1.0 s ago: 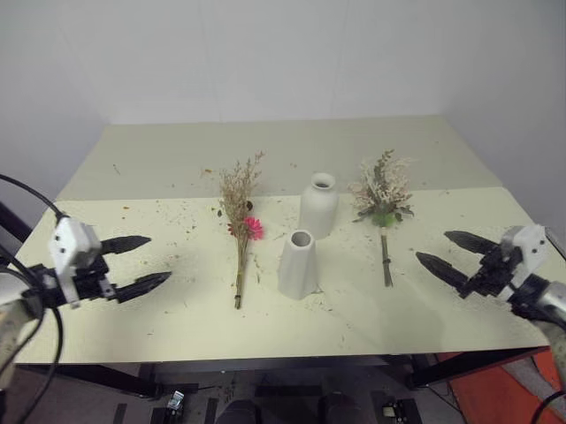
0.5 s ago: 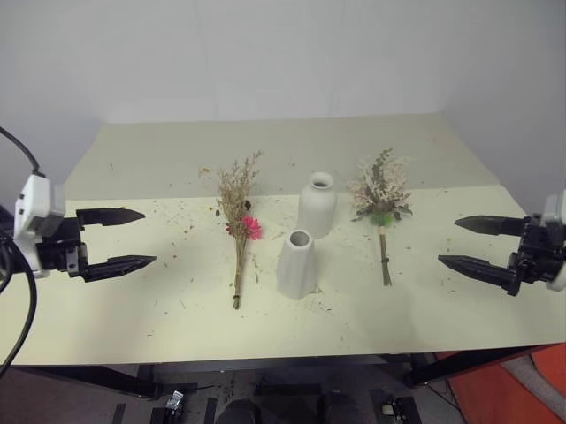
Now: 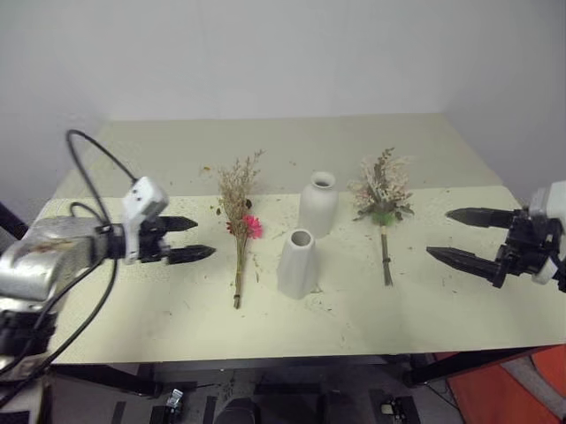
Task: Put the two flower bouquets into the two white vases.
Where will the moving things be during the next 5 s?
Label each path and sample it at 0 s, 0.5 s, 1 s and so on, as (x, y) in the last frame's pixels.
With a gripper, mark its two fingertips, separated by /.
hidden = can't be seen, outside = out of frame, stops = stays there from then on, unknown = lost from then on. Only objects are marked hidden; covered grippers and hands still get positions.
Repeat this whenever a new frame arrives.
dried grass bouquet with bright pink flower: (241, 223) (236, 220) (232, 217) (234, 207) (252, 81) (307, 69) (340, 71) (336, 96) (343, 123) (333, 131) (328, 132)
left gripper: (198, 223)/(216, 250) (232, 235)/(242, 251) (237, 245)/(241, 249) (225, 231)/(225, 235) (259, 125)/(262, 128) (313, 102)/(316, 105) (347, 97)/(351, 100) (340, 116)/(346, 121) (329, 144)/(345, 159) (278, 171)/(289, 198) (244, 189)/(246, 227)
right gripper: (446, 214)/(426, 249) (435, 197)/(419, 237) (415, 200)/(402, 238) (415, 200)/(402, 238) (410, 195)/(396, 231) (414, 196)/(394, 229) (420, 196)/(396, 226) (423, 195)/(398, 225) (423, 194)/(398, 225) (408, 203)/(383, 223) (389, 213)/(370, 223)

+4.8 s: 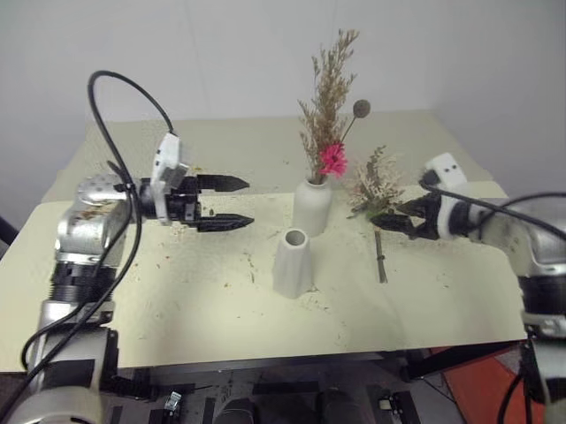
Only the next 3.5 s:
white and pale pink rose bouquet: (376, 207) (377, 205) (402, 178) (409, 75) (297, 84) (279, 106) (272, 138) (271, 177)
left gripper: (249, 185)/(255, 220) (235, 197)/(234, 236) (226, 201)/(223, 242) (227, 207)/(220, 246) (224, 211)/(218, 249) stops
right gripper: (395, 208)/(370, 219) (380, 221)/(370, 228) (399, 203)/(396, 208) (382, 132)/(378, 134) (288, 151)/(285, 155) (273, 171)/(270, 175) (291, 189)/(282, 202) (332, 206)/(314, 233)

